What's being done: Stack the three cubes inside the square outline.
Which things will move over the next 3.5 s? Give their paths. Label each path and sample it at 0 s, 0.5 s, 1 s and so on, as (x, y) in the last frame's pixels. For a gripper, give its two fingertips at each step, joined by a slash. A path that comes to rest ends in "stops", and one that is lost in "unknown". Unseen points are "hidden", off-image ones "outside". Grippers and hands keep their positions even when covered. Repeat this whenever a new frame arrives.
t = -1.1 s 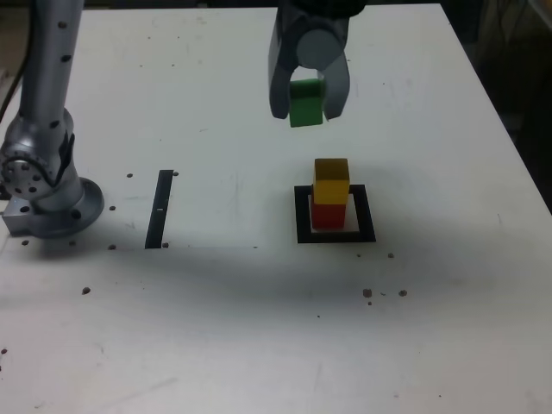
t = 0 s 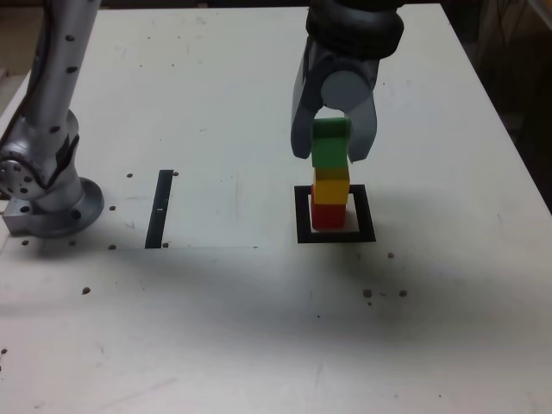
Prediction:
green cube: (330, 143) (332, 148) (331, 153) stops
gripper: (340, 155)/(315, 150) (341, 163)/(315, 157) (392, 168)/(311, 150) (390, 166)/(309, 147) (360, 128)/(275, 114) (284, 120)/(200, 106) (236, 149)/(154, 136) (214, 183)/(135, 174)

